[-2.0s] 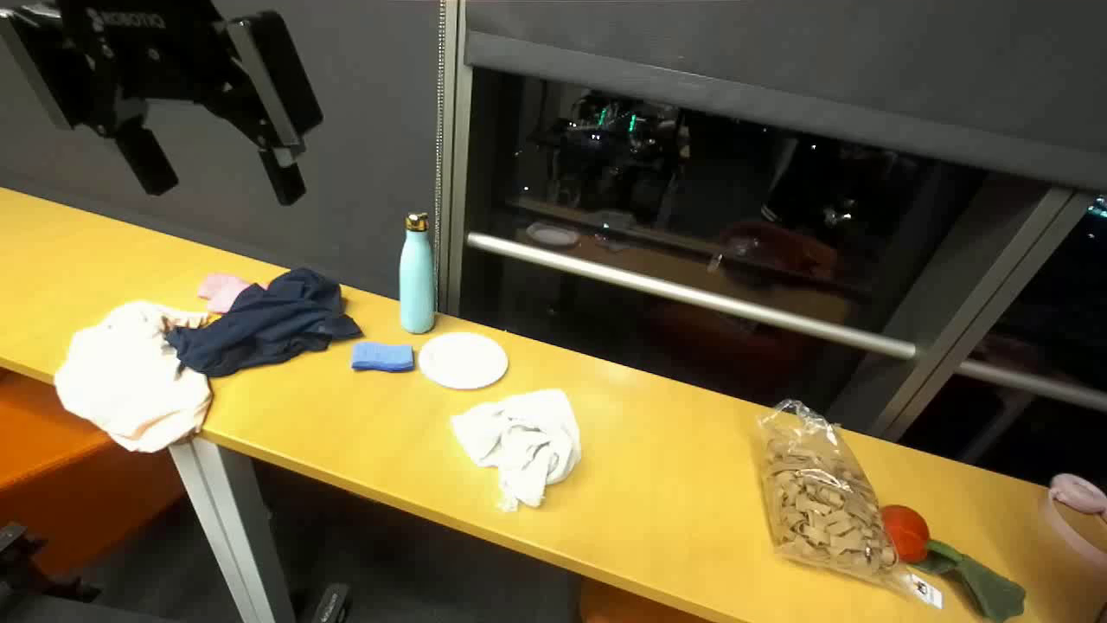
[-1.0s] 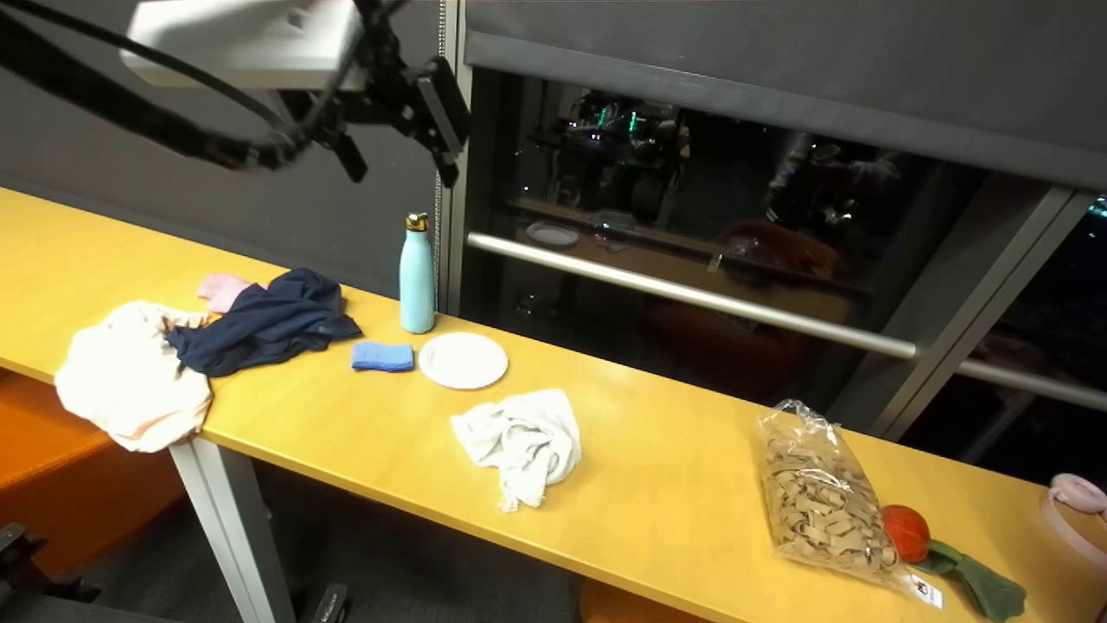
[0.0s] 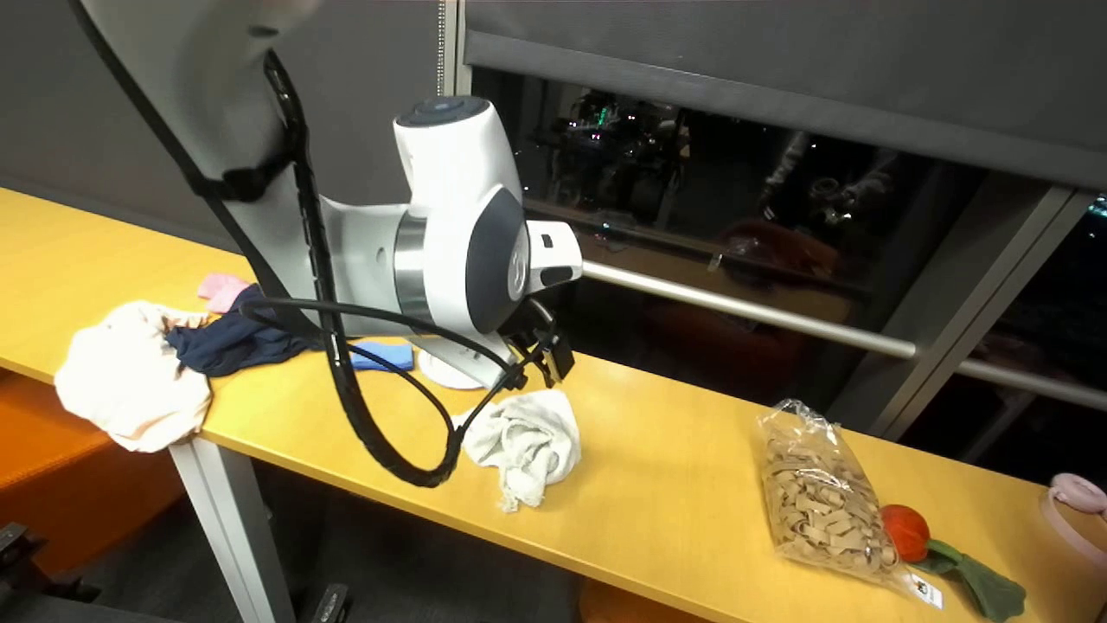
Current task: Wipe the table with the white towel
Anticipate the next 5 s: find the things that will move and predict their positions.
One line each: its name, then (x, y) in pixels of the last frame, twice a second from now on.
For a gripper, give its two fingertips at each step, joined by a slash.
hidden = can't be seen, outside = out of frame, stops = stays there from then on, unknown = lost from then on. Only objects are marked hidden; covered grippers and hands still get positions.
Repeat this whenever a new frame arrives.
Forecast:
white towel: (519, 445) (519, 445) (519, 445) (521, 446) (494, 438) (467, 429) (419, 430) (377, 424) (336, 403) (355, 409) (432, 422)
small white plate: (464, 360) hidden hidden hidden hidden (464, 360) (452, 358) (441, 355) (434, 356) (443, 356) (479, 348)
gripper: (550, 379)/(497, 353) (550, 411)/(509, 379) (543, 432)/(507, 399) (539, 456)/(514, 430) (517, 440)/(511, 433) (469, 424)/(465, 418) (414, 429)/(411, 423) (375, 418)/(370, 413) (333, 387)/(327, 384) (363, 407)/(357, 405) (446, 423)/(440, 421)

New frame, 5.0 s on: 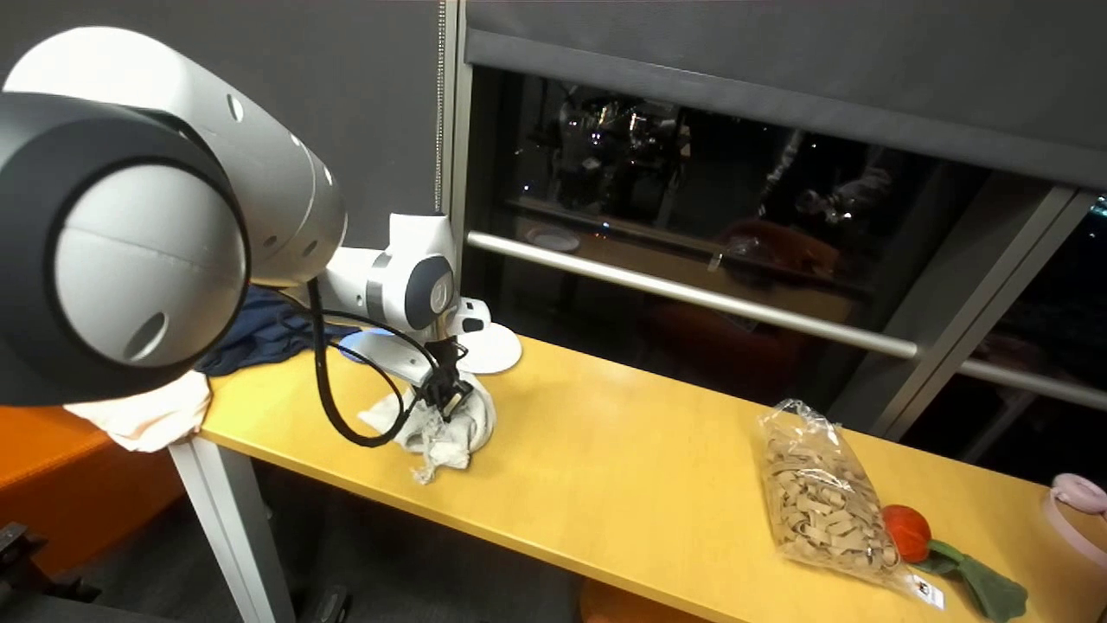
white towel: (432, 422) (393, 411) (353, 399) (341, 398) (382, 419) (420, 456) (404, 433) (376, 395) (339, 392) (349, 439) (389, 443)
blue sponge: (365, 346) (363, 344) (361, 342) (357, 340) (348, 337) hidden hidden hidden (355, 348) (337, 351) (334, 351)
gripper: (446, 423)/(440, 421) (435, 419)/(429, 416) (340, 381)/(334, 379) (346, 403)/(340, 401) (395, 422)/(389, 420) (439, 465)/(433, 463) (416, 448)/(410, 446) (397, 395)/(391, 393) (331, 374)/(324, 371) (356, 436)/(349, 432) (402, 433)/(395, 432)

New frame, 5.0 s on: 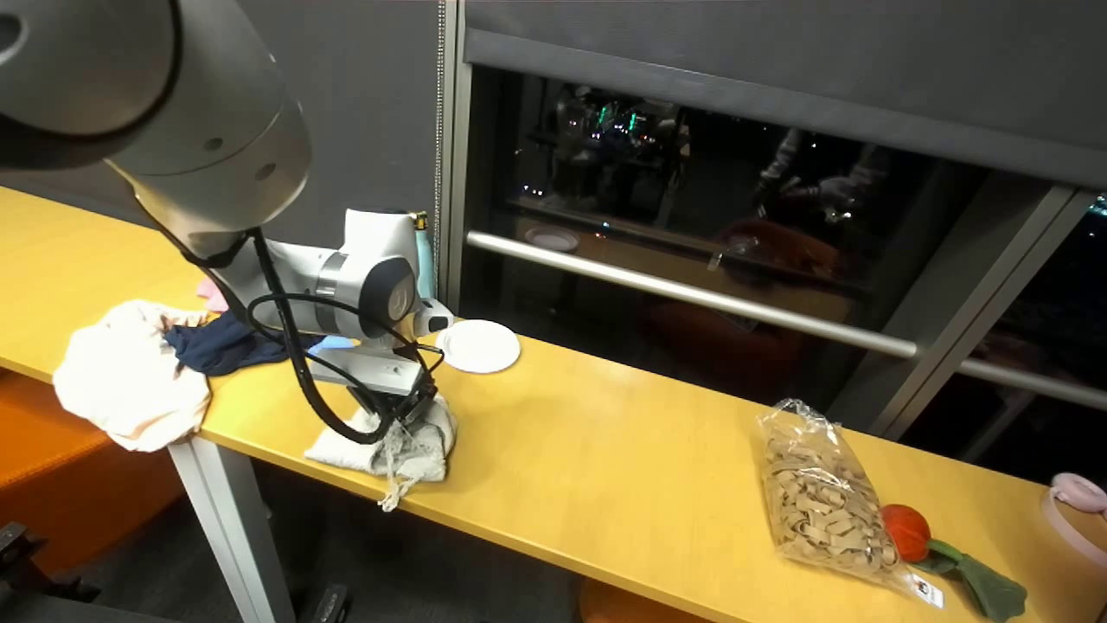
white towel: (389, 443) (355, 393) (336, 372) (334, 315) (301, 308) (250, 286) (240, 297) (231, 307) stops
blue sponge: (334, 351) hidden (344, 351) hidden hidden (338, 314) (347, 324) (356, 333) stops
gripper: (402, 433)/(395, 432) (360, 385)/(352, 385) (331, 352)/(324, 350) (333, 284)/(326, 281) (296, 276)/(289, 273) (233, 251)/(225, 247) (246, 254)/(214, 238) (342, 244)/(293, 224) (393, 241)/(346, 230) (439, 285)/(393, 282) (500, 337)/(457, 333)

